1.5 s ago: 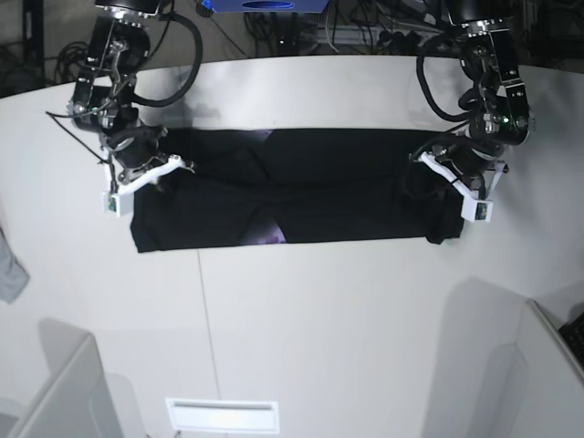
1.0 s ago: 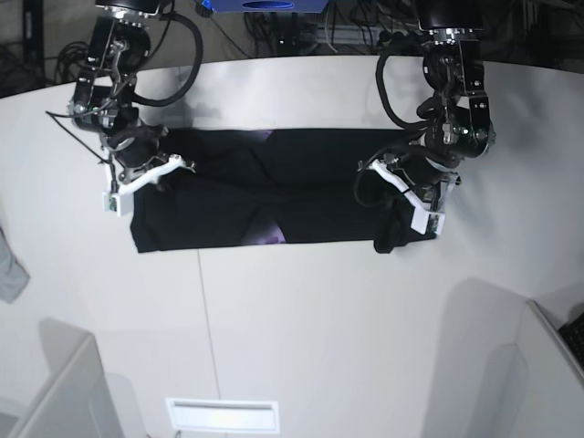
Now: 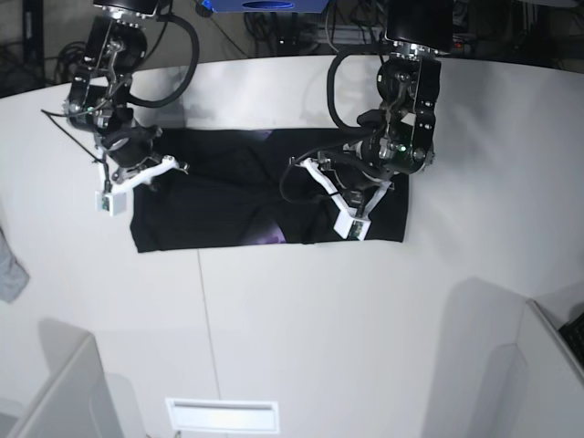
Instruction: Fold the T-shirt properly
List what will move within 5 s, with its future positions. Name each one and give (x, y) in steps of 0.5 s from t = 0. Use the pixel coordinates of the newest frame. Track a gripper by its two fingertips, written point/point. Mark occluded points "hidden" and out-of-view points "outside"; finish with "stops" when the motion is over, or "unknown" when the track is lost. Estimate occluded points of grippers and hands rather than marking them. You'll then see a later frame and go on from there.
robot's left gripper: (306, 198)/(302, 197) (307, 203)/(303, 202) (306, 207)/(302, 206) (311, 207)/(295, 203) (277, 197)/(245, 185) (430, 185)/(430, 185) (511, 170)/(511, 170) (487, 169)/(487, 169) (467, 172)/(466, 172) (416, 185)/(416, 185) (390, 188)/(390, 188)
robot's right gripper: (164, 195)/(163, 195) (164, 195)/(163, 195) (164, 196)/(163, 196) (163, 197)/(163, 197) (163, 198)/(163, 198) (142, 220)/(125, 210) (126, 220)/(109, 203) (155, 214)/(137, 200) (178, 211)/(158, 199) (163, 204)/(160, 203) (158, 208)/(155, 207)

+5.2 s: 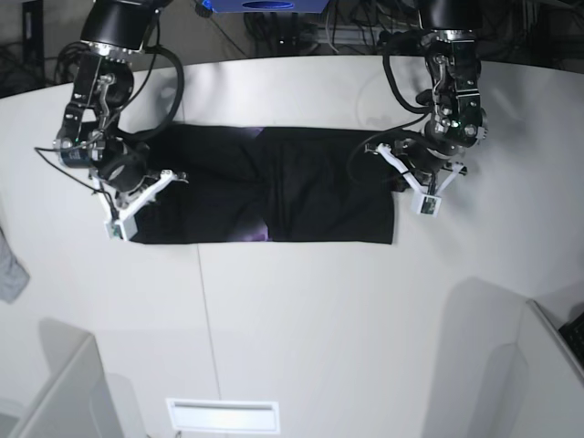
black printed T-shirt: (266, 185) (285, 186) (303, 187) (315, 187) (321, 187) (322, 187) (323, 187) (323, 187) stops
robot's left gripper: (390, 188)/(390, 187) (384, 188)/(384, 188) (386, 187)/(386, 187) (386, 186)/(385, 185) (385, 183)/(385, 183) (385, 179)/(385, 179) (386, 179)/(386, 179) (448, 163)/(448, 163) (513, 138)/(512, 138) stops
robot's right gripper: (169, 208)/(166, 208) (239, 216)/(235, 216) (264, 227)/(261, 228) (322, 220)/(318, 220) (344, 203)/(340, 204) (341, 213)/(337, 213) (351, 213)/(347, 213) (346, 208)/(342, 208) (357, 208)/(324, 207) (395, 197)/(361, 203) (445, 179)/(413, 199)

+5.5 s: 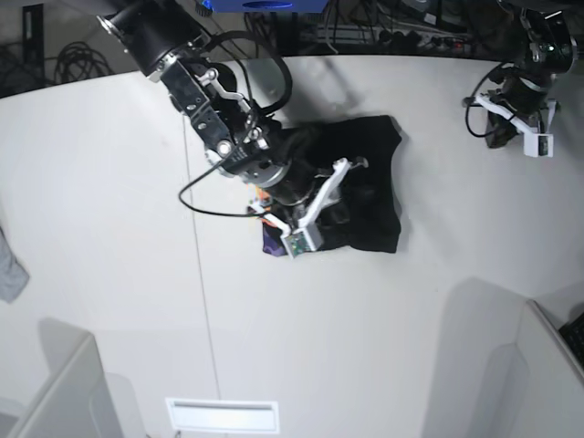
black printed T-shirt: (328, 186) (328, 186) (328, 186) (329, 185) (330, 182) (316, 156) (295, 146) (287, 140) (283, 138) (283, 147) (285, 154)
robot's left gripper: (490, 146)/(489, 146) (426, 176)/(422, 175) (425, 196)/(381, 195) (399, 195)/(366, 196) (380, 187)/(375, 186) (363, 185)/(358, 182) (327, 187)/(324, 182) (309, 191)/(307, 185) (289, 188)/(291, 182) (276, 199)/(277, 192) (278, 209)/(280, 199)
robot's right gripper: (351, 225)/(337, 230) (215, 218)/(215, 218) (205, 208)/(205, 208) (205, 207)/(204, 207) (168, 193)/(167, 193) (116, 166)/(116, 166) (109, 153)/(109, 153) (111, 143)/(111, 142) (111, 137)/(111, 137) (116, 130)/(116, 130) (116, 136)/(116, 136)

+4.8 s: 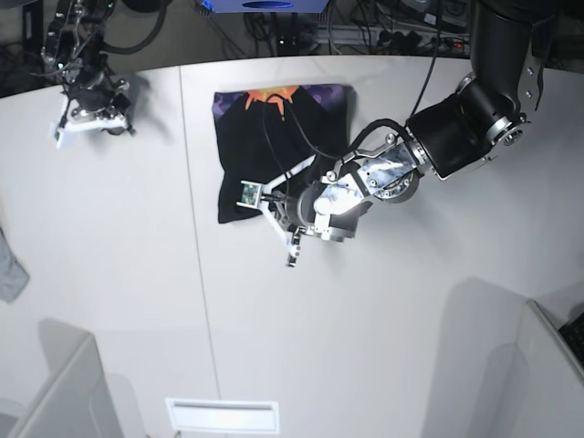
robot's left gripper: (279, 207)/(281, 200) (272, 233)/(279, 197) (280, 281)/(276, 270) (360, 197)/(360, 196) (393, 117)/(393, 117) (412, 28)/(412, 27) outside outside (358, 12)/(358, 12) (364, 17)/(364, 17) (365, 6)/(364, 6)
robot's right gripper: (116, 136)/(116, 136) (116, 136)/(116, 136) (128, 147)/(128, 147) (116, 143)/(116, 143) (93, 101)/(93, 101) (90, 29)/(89, 29) outside outside (187, 10)/(187, 10) (187, 17)/(187, 17) (194, 8)/(194, 8)

